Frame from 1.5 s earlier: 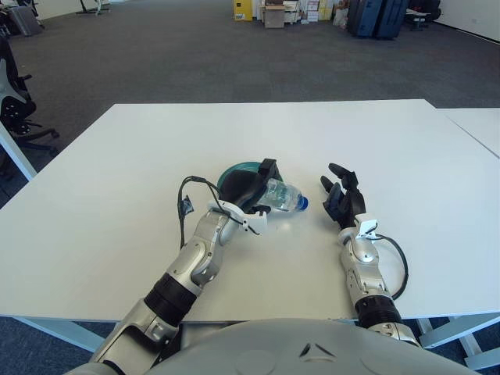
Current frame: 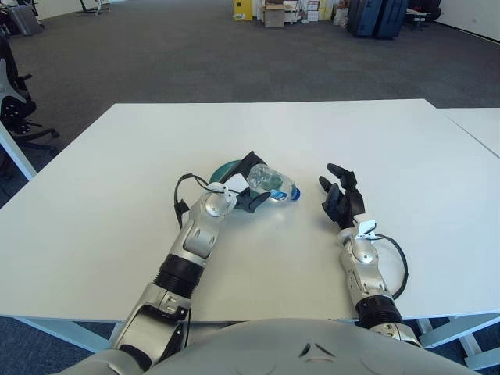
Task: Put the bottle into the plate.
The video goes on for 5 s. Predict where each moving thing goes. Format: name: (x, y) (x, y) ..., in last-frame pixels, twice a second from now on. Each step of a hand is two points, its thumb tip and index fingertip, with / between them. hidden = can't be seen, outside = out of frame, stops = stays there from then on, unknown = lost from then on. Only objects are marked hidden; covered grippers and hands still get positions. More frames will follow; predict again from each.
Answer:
clear plastic bottle with blue cap: (272, 183) (273, 185) (274, 188) (275, 189) (275, 190) (278, 197) (276, 207) (275, 208) (274, 208) (277, 207) (273, 194)
left robot hand: (270, 194)/(268, 170) (270, 196)/(270, 172) (270, 198)/(272, 174) (271, 199)/(273, 175) (271, 199)/(272, 175) (273, 209)/(281, 182) (270, 224)/(287, 192) (268, 226)/(287, 195) (266, 226)/(287, 195) (268, 223)/(287, 192) (267, 208)/(280, 178)

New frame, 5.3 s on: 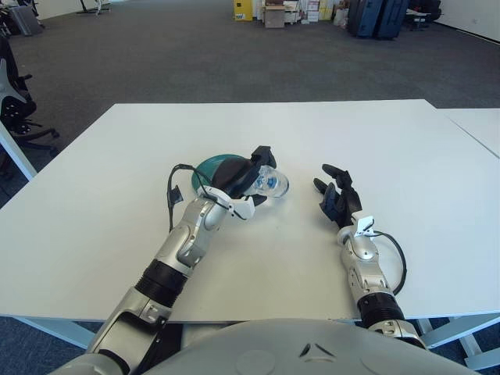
clear plastic bottle with blue cap: (269, 182) (262, 174) (261, 170) (260, 168) (262, 163) (266, 141) (266, 128) (261, 126) (254, 127) (247, 129) (244, 132)
left robot hand: (266, 198)/(275, 167) (261, 189)/(268, 160) (262, 186)/(266, 156) (262, 183)/(265, 154) (264, 178)/(267, 149) (268, 158)/(271, 127) (269, 145)/(271, 113) (265, 143)/(266, 111) (257, 142)/(258, 112) (250, 144)/(249, 114) (247, 147)/(246, 117)

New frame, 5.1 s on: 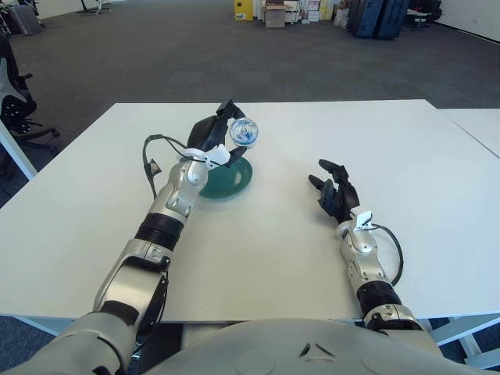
clear plastic bottle with blue cap: (243, 133) (237, 140) (232, 146) (230, 150) (229, 155) (232, 162) (236, 165) (238, 161) (238, 160) (229, 151) (221, 140)
left robot hand: (246, 148)/(245, 118) (240, 154)/(239, 125) (234, 160)/(233, 133) (232, 163)/(231, 135) (231, 168)/(231, 141) (232, 176)/(233, 147) (234, 178)/(236, 147) (237, 172)/(237, 140) (236, 171)/(237, 139) (230, 164)/(230, 133) (222, 155)/(221, 126)

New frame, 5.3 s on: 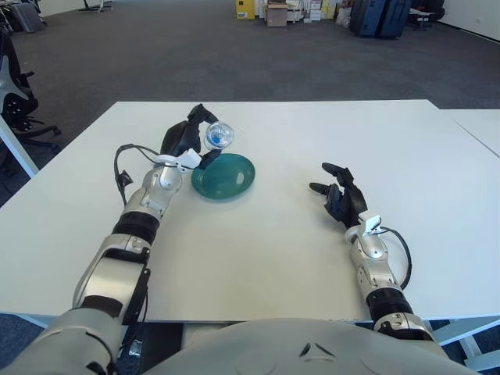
clear plastic bottle with blue cap: (219, 137) (218, 143) (218, 162) (220, 165) stops
left robot hand: (220, 151)/(219, 123) (218, 156)/(220, 130) (214, 168)/(216, 139) (217, 165)/(217, 131) (221, 162)/(220, 131) (225, 155)/(223, 124) (218, 138)/(213, 113) (206, 116)/(194, 102) (203, 140)/(187, 128) (197, 151)/(184, 139) (190, 164)/(186, 151)
right robot hand: (334, 184)/(322, 165) (336, 184)/(323, 165) (336, 185)/(323, 165) (334, 186)/(322, 166) (333, 187)/(322, 166) (332, 188)/(322, 166) (333, 188)/(323, 166) (336, 187)/(326, 166) (343, 183)/(333, 165) (346, 182)/(336, 164) (347, 182)/(337, 164)

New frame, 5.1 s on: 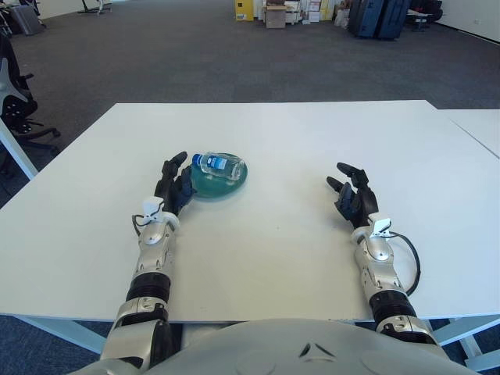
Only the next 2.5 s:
left robot hand: (189, 166)/(186, 153) (187, 177)/(180, 161) (187, 179)/(178, 162) (186, 178)/(181, 162) stops

